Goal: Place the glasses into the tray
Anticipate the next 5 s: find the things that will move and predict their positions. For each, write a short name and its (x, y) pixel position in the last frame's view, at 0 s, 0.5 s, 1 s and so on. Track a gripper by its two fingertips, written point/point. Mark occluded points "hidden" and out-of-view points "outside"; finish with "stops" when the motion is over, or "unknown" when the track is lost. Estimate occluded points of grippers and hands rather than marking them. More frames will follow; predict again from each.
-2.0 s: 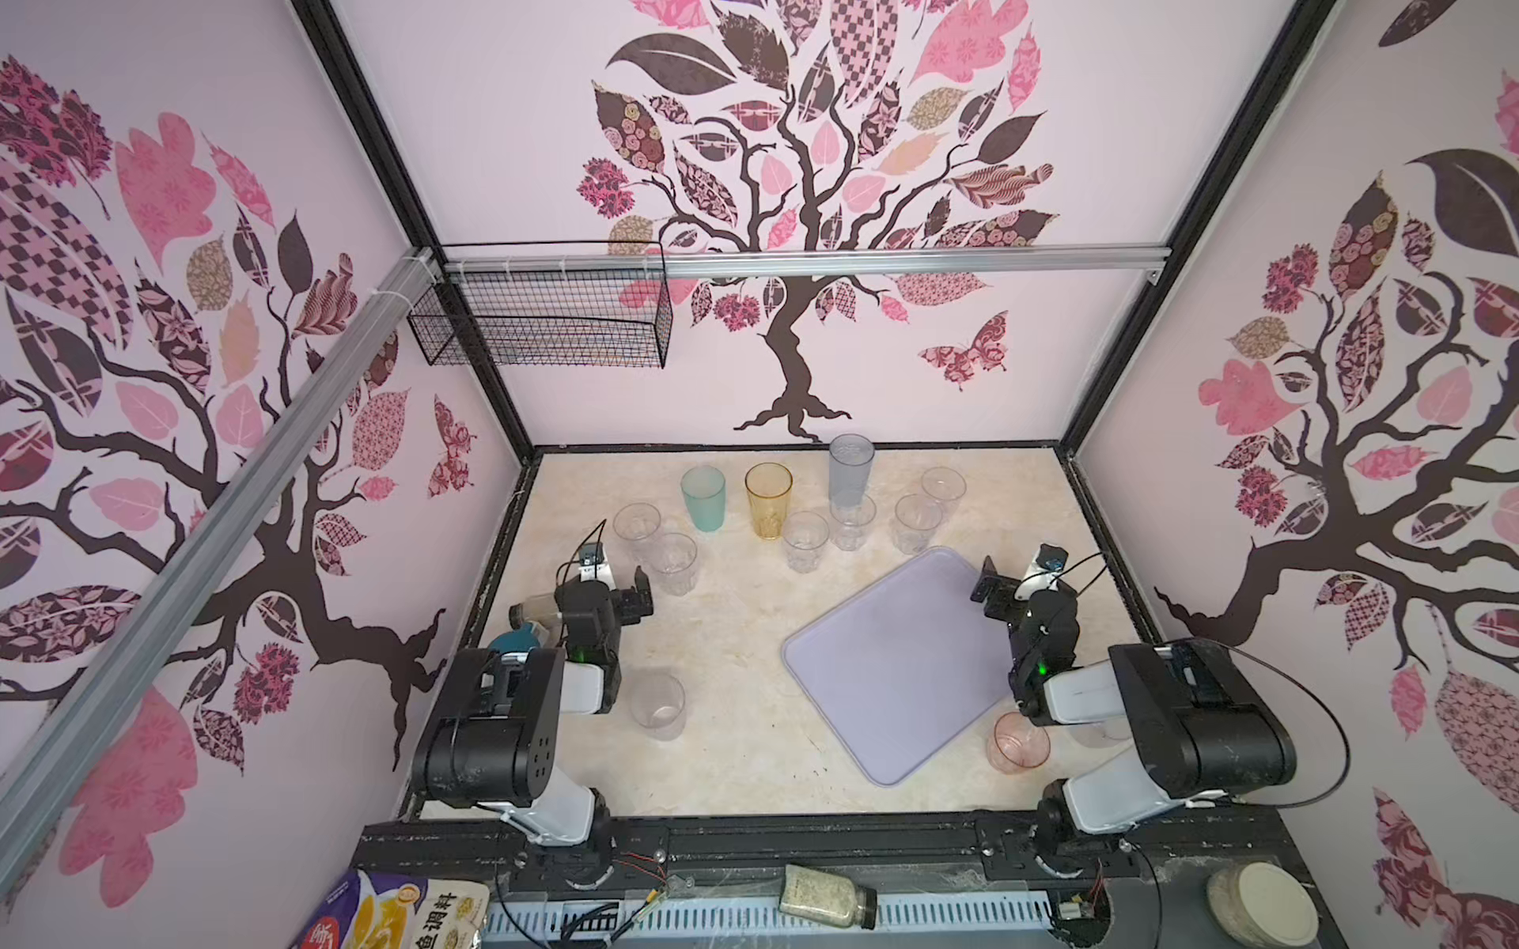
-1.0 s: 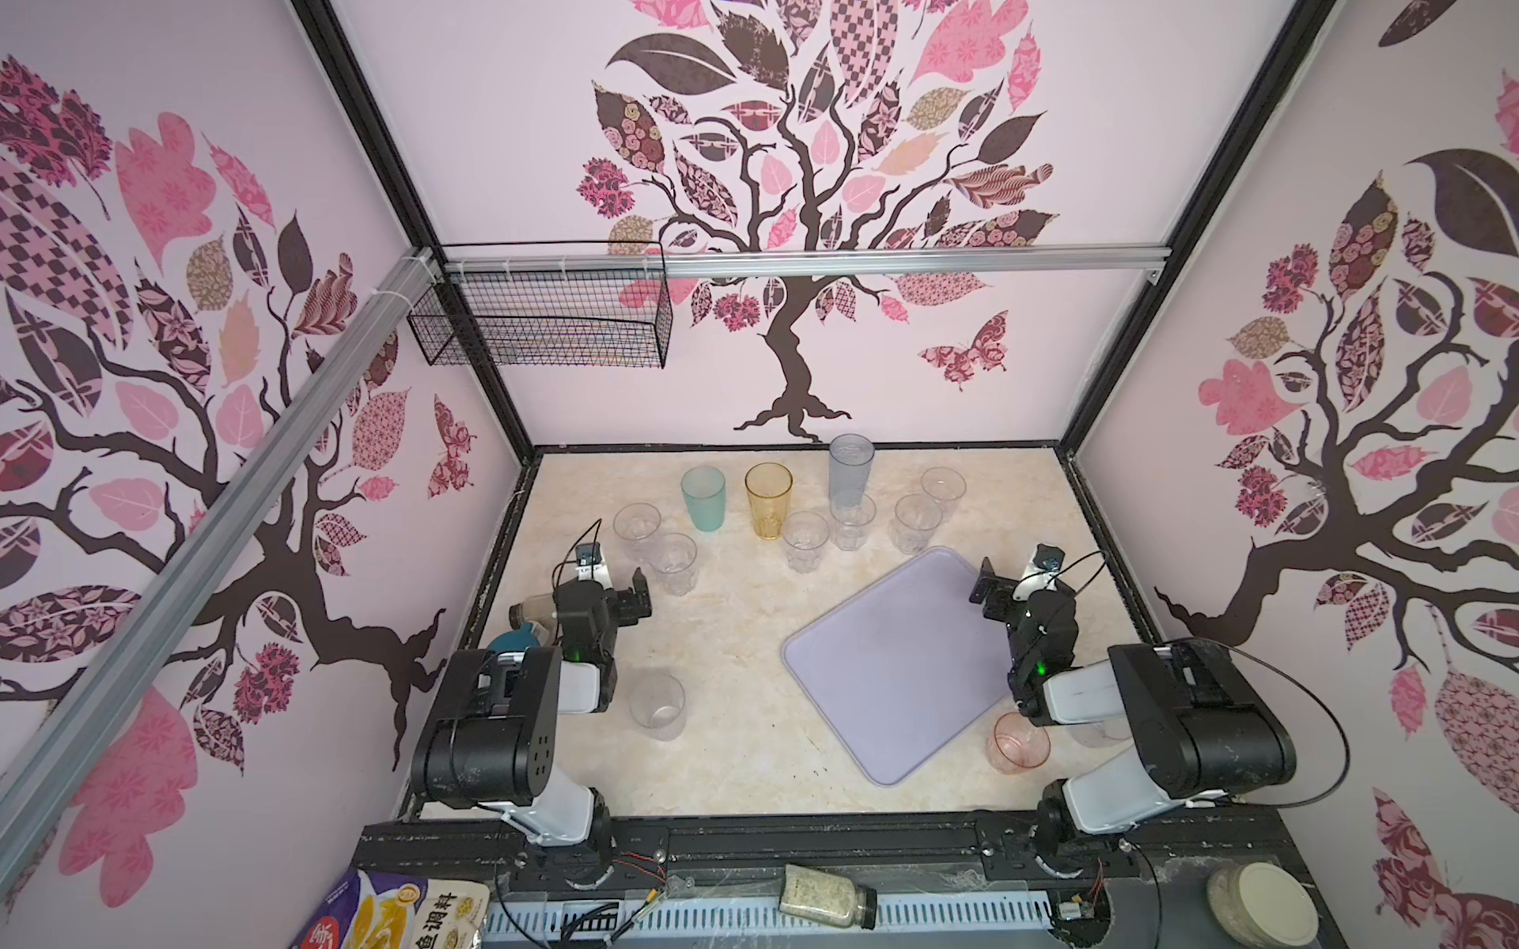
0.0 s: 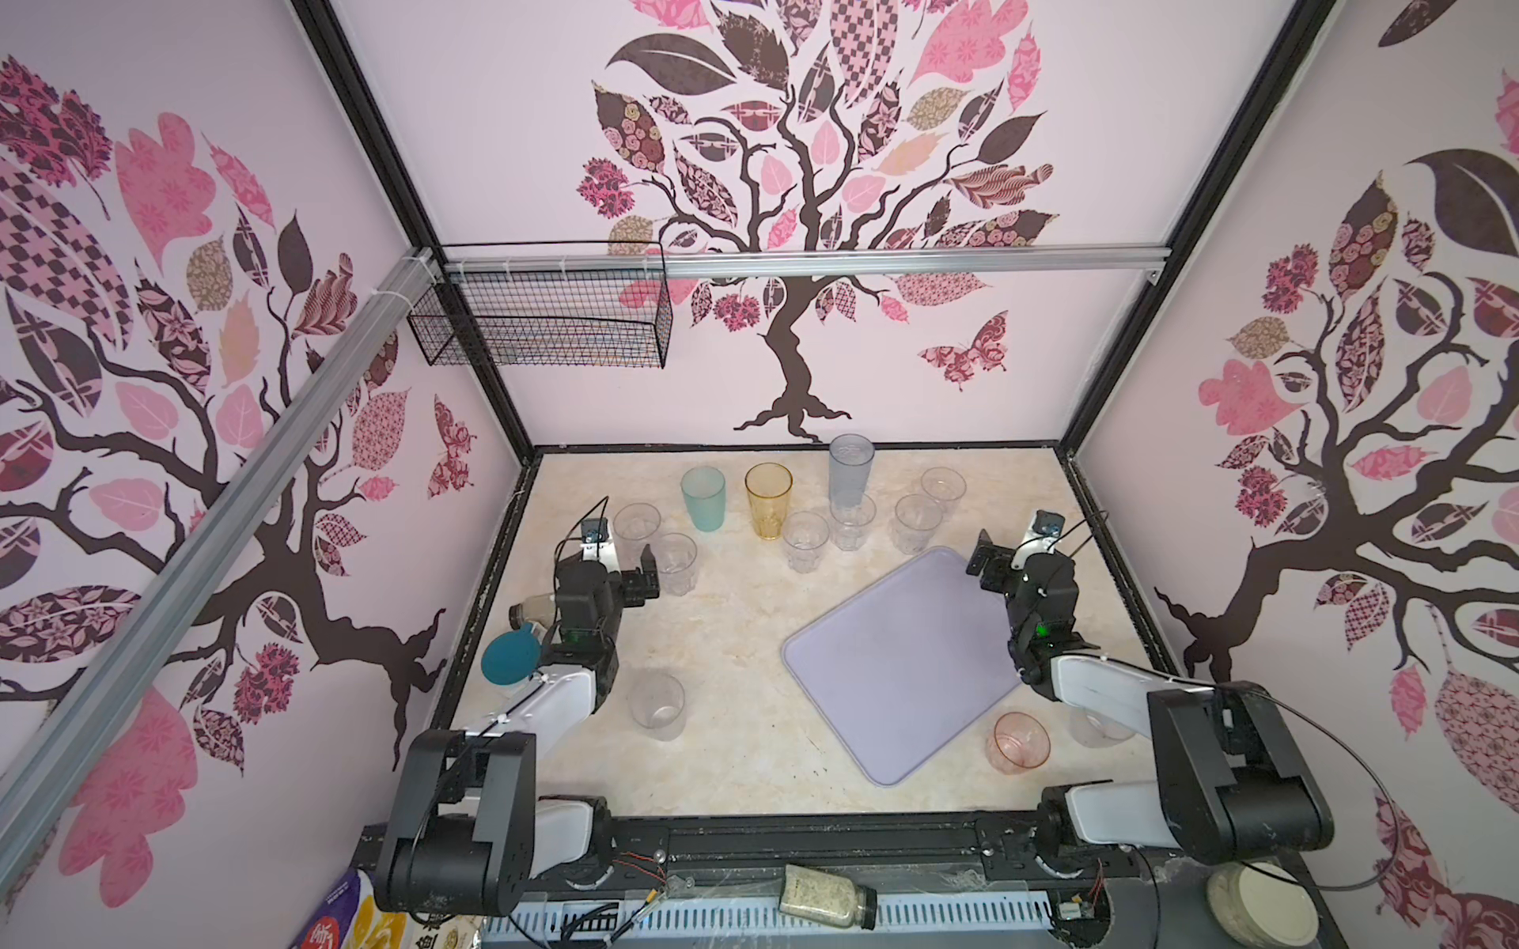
lavender tray: (914, 662) (914, 662) (914, 662) (914, 662) (914, 662) (913, 662) (909, 659) (909, 645) (909, 631) stops
robot's left gripper: (588, 551)/(647, 547) (567, 483)/(633, 474) (638, 497)/(687, 490) (659, 535)/(705, 530) (632, 553)/(672, 540) (631, 553)/(674, 540) (632, 554)/(675, 540) (635, 551)/(679, 538) (647, 542)/(691, 532) (651, 506)/(695, 499) (723, 528)/(764, 528)
robot's right gripper: (983, 532)/(1041, 545) (958, 475)/(995, 504) (881, 555)/(925, 579) (844, 683)/(899, 668) (816, 691)/(850, 678) (795, 695)/(805, 690) (797, 682)/(800, 681) (795, 649)/(797, 648) (791, 617)/(793, 617) (781, 582)/(802, 583) (845, 456)/(869, 463)

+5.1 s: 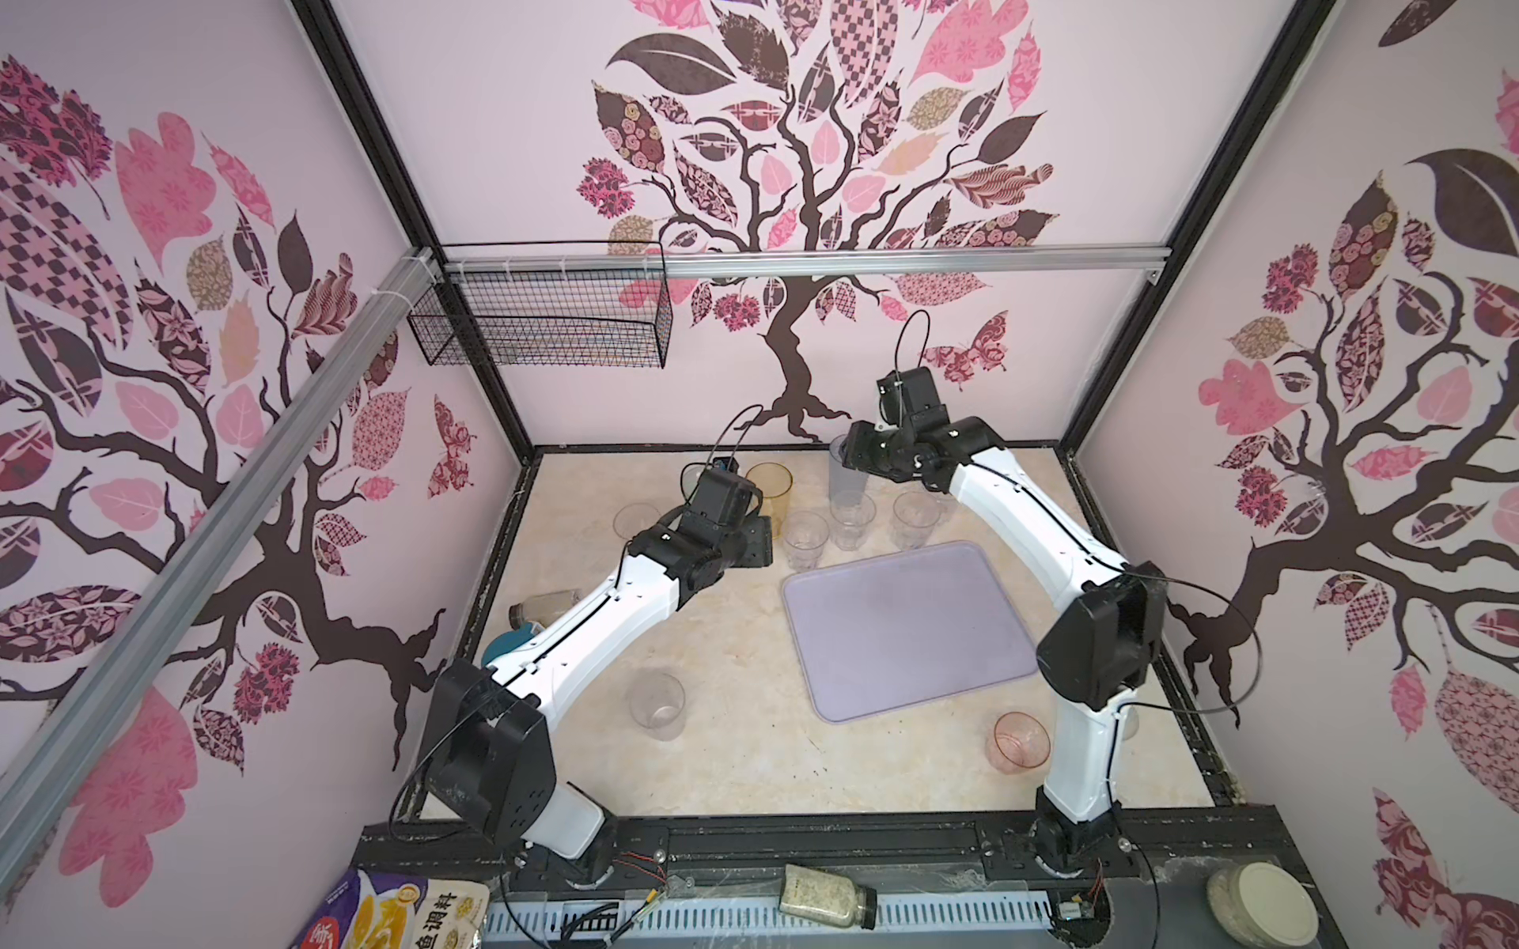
tall blue glass: (850, 470) (850, 470) (848, 468) (846, 472) (841, 485) (836, 499) (830, 532) (823, 586) (819, 569) stops
robot's left gripper: (726, 535)/(767, 534) (727, 545)/(768, 545) (731, 552)/(771, 552) (730, 552)/(771, 552) (731, 552)/(771, 552) (725, 548)/(766, 547) (696, 542)/(736, 535) (706, 570)/(745, 563) stops
robot's right gripper: (842, 448)/(867, 455) (875, 420)/(898, 430) (858, 449)/(873, 455) (869, 446)/(872, 447) (872, 442)/(874, 442) (889, 396)/(891, 397) (879, 541)/(881, 541) (847, 563)/(850, 562) (844, 546)/(846, 546) (835, 547)/(847, 545) (831, 544)/(853, 542)

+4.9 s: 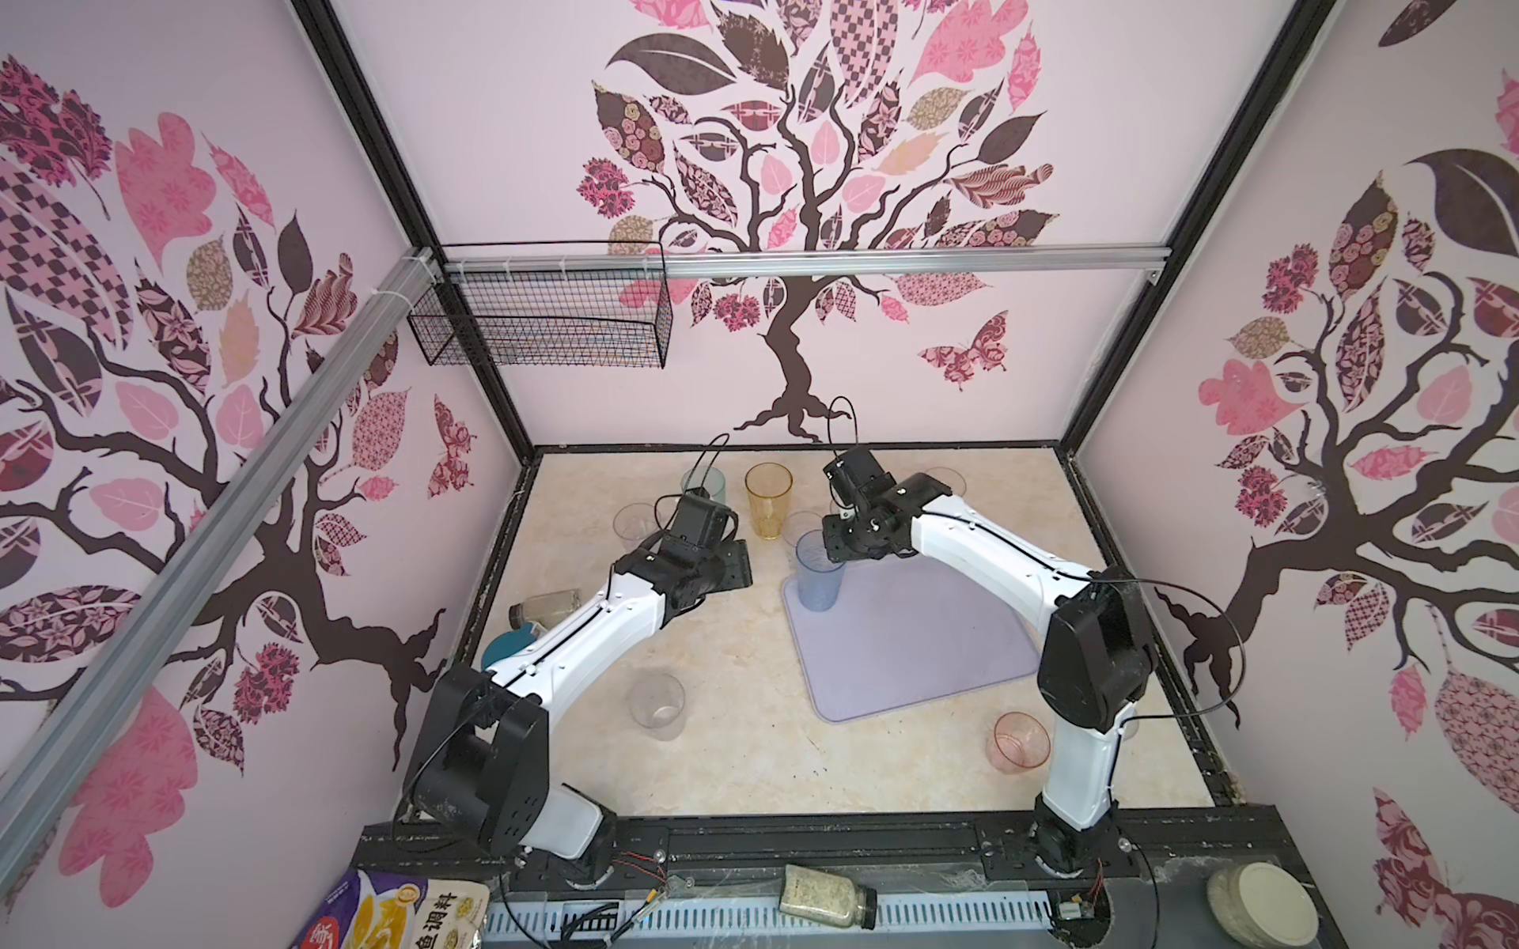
amber glass: (769, 498) (769, 498) (769, 498) (769, 498) (769, 498) (769, 498) (769, 498) (768, 482) (767, 451) (804, 446) (856, 588)
robot's left gripper: (706, 566)/(746, 560) (706, 563)/(746, 557) (706, 563)/(746, 557) (706, 563)/(745, 557) (706, 546)/(745, 540) (718, 479)/(754, 471) (731, 472)/(761, 468) (737, 482)/(751, 481) (737, 464)/(740, 464) (792, 434)/(796, 434) (838, 585)/(840, 587)
robot's right gripper: (831, 545)/(852, 543) (827, 542)/(849, 542) (814, 542)/(834, 544) (816, 541)/(835, 544) (817, 548)/(835, 551) (850, 529)/(873, 538) (854, 547)/(878, 555) (854, 550)/(878, 558) (859, 550)/(883, 558) (905, 546)/(929, 557) (920, 576)/(944, 589)

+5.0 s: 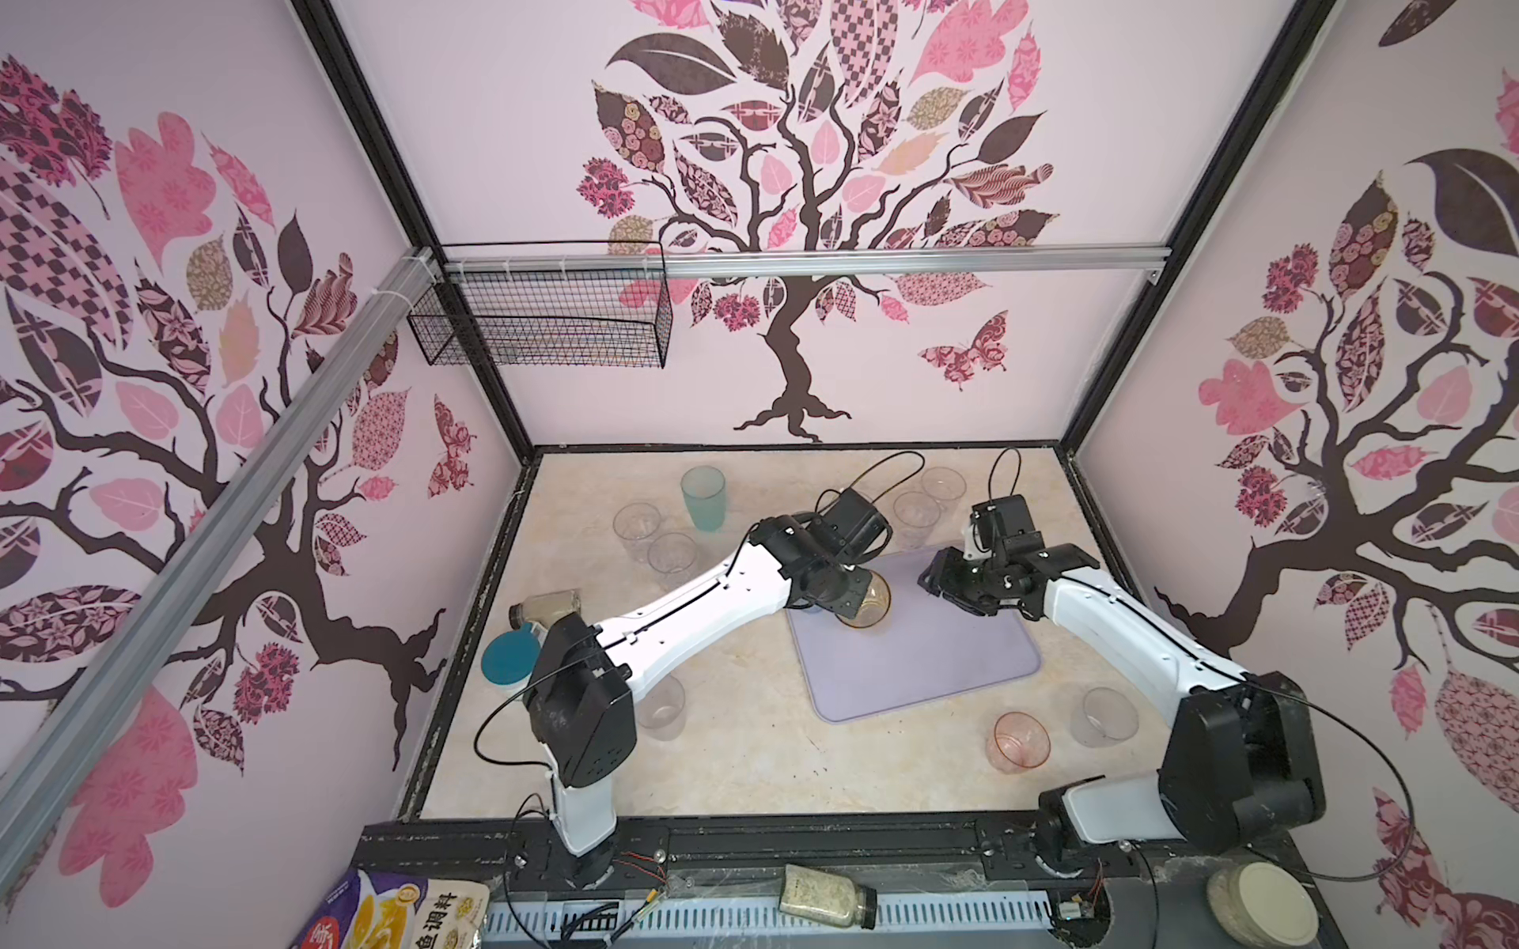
lavender tray: (909, 629) (909, 629) (909, 629) (909, 629) (909, 629) (909, 629) (909, 629) (909, 629) (897, 633) (869, 641) (869, 641)
tall blue glass: (812, 569) (812, 569) (812, 569) (812, 569) (811, 569) (810, 569) (809, 569) (809, 569) (797, 569) (769, 569) (769, 569)
amber glass: (859, 598) (847, 605) (843, 607) (843, 607) (827, 610) (820, 612) (819, 612) (819, 612) (805, 614) (771, 614) (771, 614)
robot's left gripper: (837, 587)/(839, 589) (818, 597)/(821, 598) (811, 592)/(824, 598) (799, 552)/(820, 560) (730, 571)/(751, 573) (721, 576)/(742, 575) (713, 569)/(741, 564) (709, 574)/(737, 570) (709, 574)/(737, 569) (687, 524)/(715, 518) (669, 474)/(693, 470)
robot's right gripper: (918, 581)/(941, 593) (880, 627)/(905, 636) (876, 633)/(900, 641) (866, 633)/(891, 641) (841, 632)/(865, 639) (880, 612)/(906, 623) (983, 556)/(1022, 589) (982, 572)/(1022, 609) (972, 587)/(1007, 625) (949, 588)/(988, 623) (925, 552)/(961, 574)

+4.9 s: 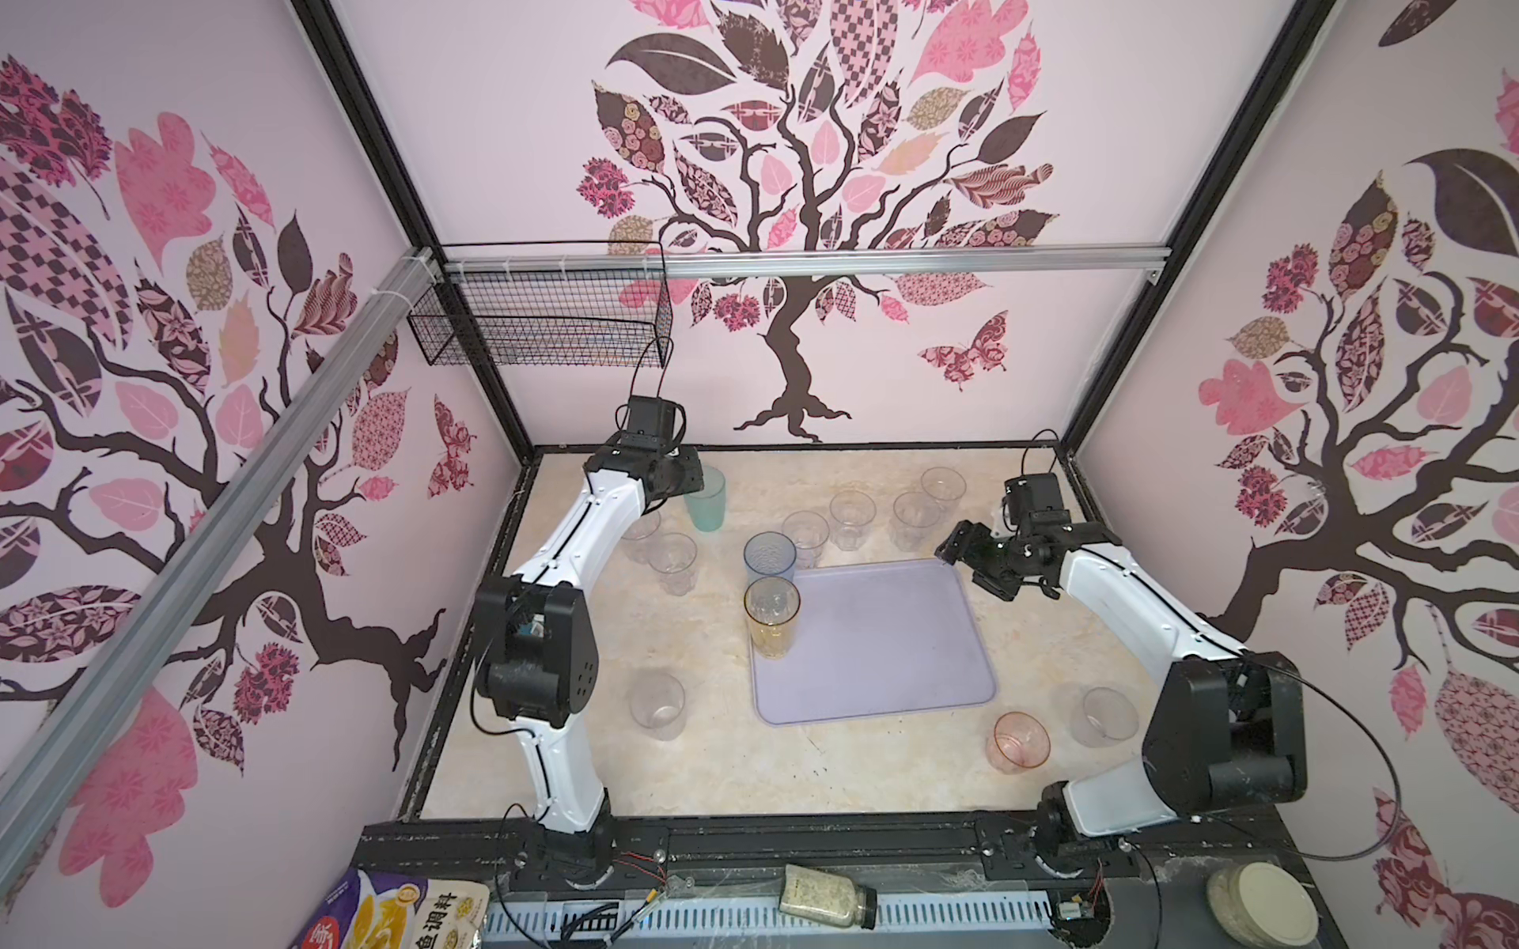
teal glass: (705, 496) (705, 496) (709, 492) (713, 473) (729, 445) (757, 537) (784, 628) (793, 679) (782, 671) stops
robot's left gripper: (671, 476)/(696, 471) (670, 472)/(691, 470) (679, 480)/(684, 479) (679, 460)/(680, 460) (710, 423)/(711, 423) (807, 531)/(808, 532) (811, 634)/(812, 635) (773, 653)/(774, 653) (760, 649)/(762, 650) (750, 637)/(764, 644) (673, 545)/(708, 550)
robot's right gripper: (936, 552)/(972, 578) (872, 568)/(912, 581) (873, 569)/(913, 582) (874, 568)/(913, 581) (872, 564)/(910, 579) (889, 558)/(926, 577) (893, 583)/(929, 601) (880, 592)/(917, 609) (879, 592)/(916, 608) (882, 592)/(919, 608) (885, 553)/(924, 566)

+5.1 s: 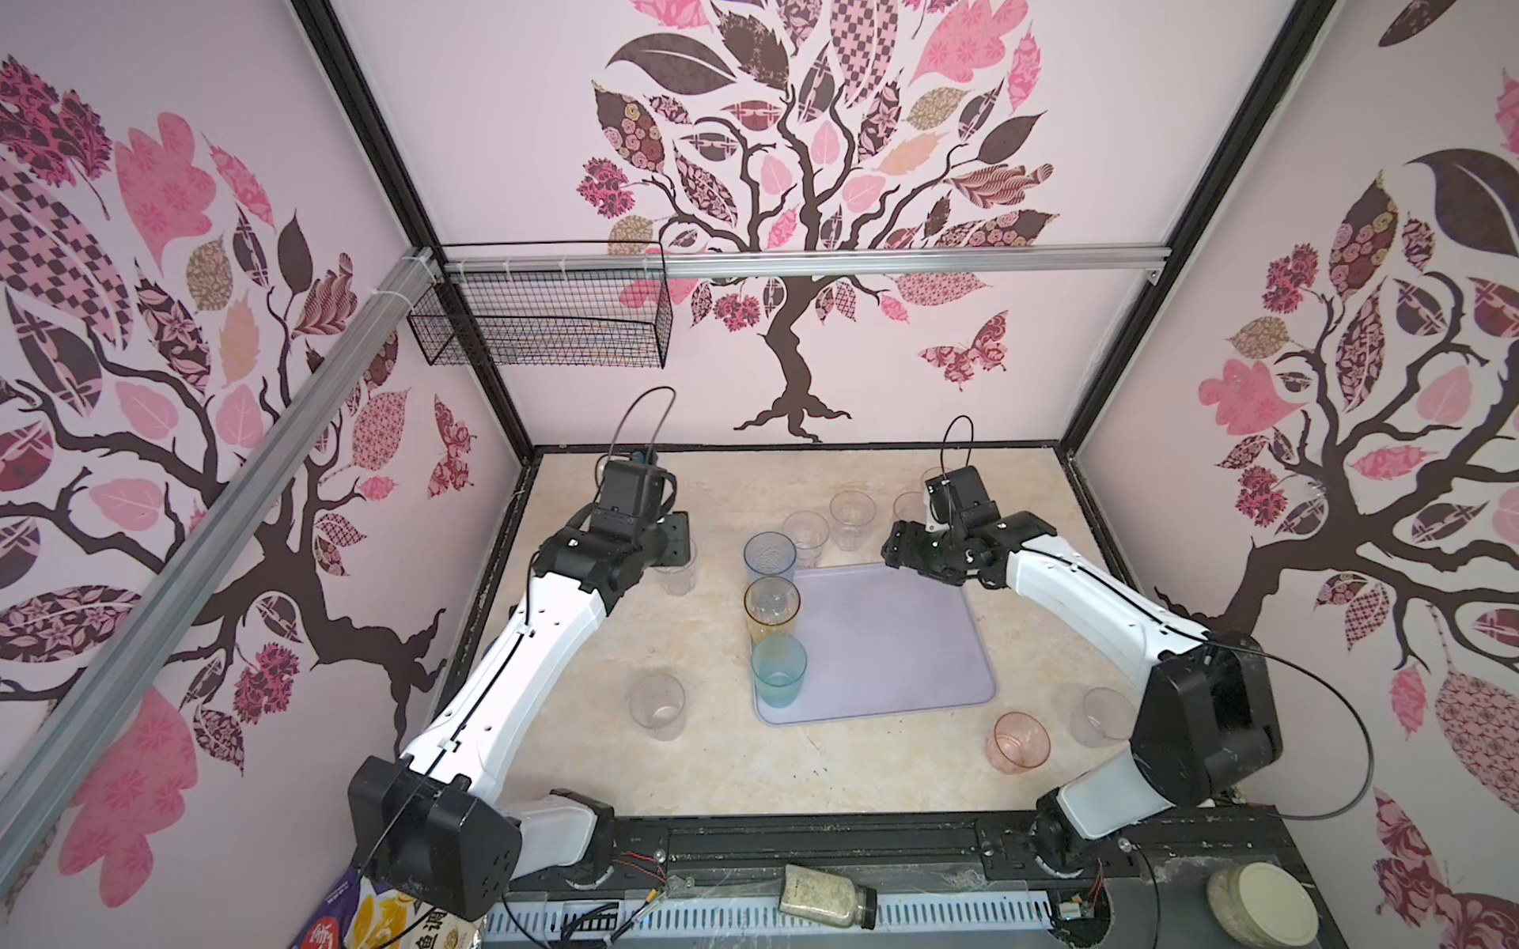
clear glass: (914, 522) (914, 522) (914, 522) (914, 522) (912, 518) (919, 505) (895, 514) (847, 559) (826, 580) stops
robot's right gripper: (883, 551)/(923, 563) (892, 508)/(931, 526) (932, 504)/(962, 522) (927, 509)/(951, 523) (932, 516)/(941, 521) (942, 520)/(945, 521) (920, 519)/(923, 520) (860, 570)/(863, 570) (847, 578)/(849, 578) (833, 556)/(847, 554) (862, 520)/(893, 524)

